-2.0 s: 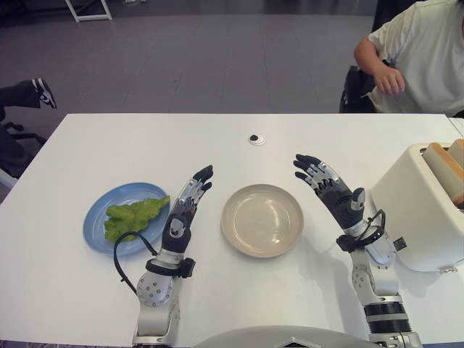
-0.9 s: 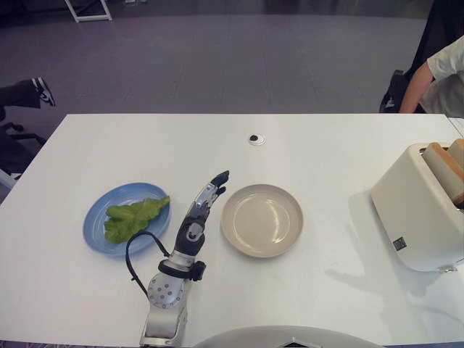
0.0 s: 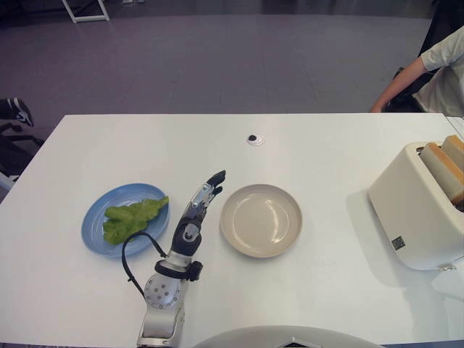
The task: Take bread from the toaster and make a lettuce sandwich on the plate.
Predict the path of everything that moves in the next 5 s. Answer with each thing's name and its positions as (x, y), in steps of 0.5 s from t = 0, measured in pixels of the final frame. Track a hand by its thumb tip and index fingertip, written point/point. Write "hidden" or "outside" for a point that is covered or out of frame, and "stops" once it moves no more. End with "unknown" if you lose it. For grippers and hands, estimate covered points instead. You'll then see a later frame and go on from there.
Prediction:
slice of bread: (457, 155) (372, 121) (282, 184) (254, 207) (254, 214) (254, 220) stops
green lettuce leaf: (133, 217) (133, 217) (133, 217) (133, 217) (133, 217) (133, 217) (132, 218) (129, 219) (155, 218) (230, 210) (258, 209)
left robot hand: (190, 229)/(224, 172) (183, 225)/(215, 169) (148, 205)/(175, 143) (141, 199)/(151, 147) (149, 206)/(148, 159) (146, 221)/(137, 183) (130, 238)/(119, 212) (114, 232)/(113, 212) (135, 221)/(139, 202) (213, 208)/(220, 191) (244, 207)/(250, 183)
right robot hand: outside (380, 111)/(380, 80) (294, 178)/(289, 159) (265, 206)/(257, 194) (272, 224)/(258, 201) (279, 234)/(259, 193) (284, 227)/(264, 183) (284, 227)/(264, 183) (287, 220)/(270, 177) (295, 203)/(286, 162) (300, 197)/(292, 153)

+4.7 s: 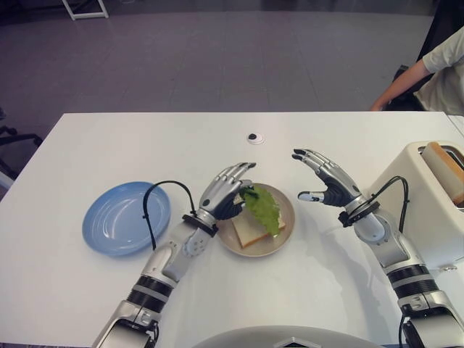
slice of bread: (445, 174) (445, 174) (445, 174) (445, 170) (445, 161) (445, 153) (407, 157) (313, 182) (258, 200) (260, 207) (259, 207)
green lettuce leaf: (260, 207) (257, 210) (254, 213) (252, 215) stops
left robot hand: (244, 202)/(253, 186) (244, 211)/(248, 181) (244, 220)/(242, 176) (243, 225)/(238, 173) (242, 225)/(237, 174) (240, 225)/(235, 174) (239, 225)/(232, 172) (237, 222)/(229, 168) (241, 227)/(235, 170) (254, 242)/(252, 181) (265, 277)/(275, 226)
right robot hand: (299, 196)/(293, 156) (300, 198)/(292, 152) (302, 200)/(291, 148) (302, 201)/(291, 145) outside outside outside outside (266, 184)/(265, 174) (265, 193)/(265, 179) (263, 194)/(267, 179)

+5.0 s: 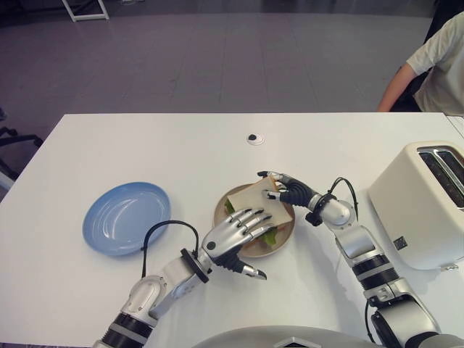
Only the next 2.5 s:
slice of bread: (254, 220) (254, 221) (252, 206) (250, 187) (248, 171) (247, 169)
slice of bread: (259, 207) (256, 208) (254, 193) (251, 175) (249, 160) (249, 158)
green lettuce leaf: (252, 217) (251, 217) (249, 202) (246, 183) (243, 167) (243, 165)
beige plate: (254, 220) (253, 220) (251, 205) (248, 185) (246, 169) (245, 167)
left robot hand: (265, 277)/(275, 226) (263, 273)/(270, 226) (251, 252)/(256, 216) (237, 225)/(241, 205) (227, 208)/(229, 192) (234, 228)/(229, 175)
right robot hand: (263, 194)/(267, 179) (310, 166)/(301, 147) (305, 174)/(296, 157) (287, 190)/(281, 178) (279, 202)/(275, 192) (310, 196)/(303, 178)

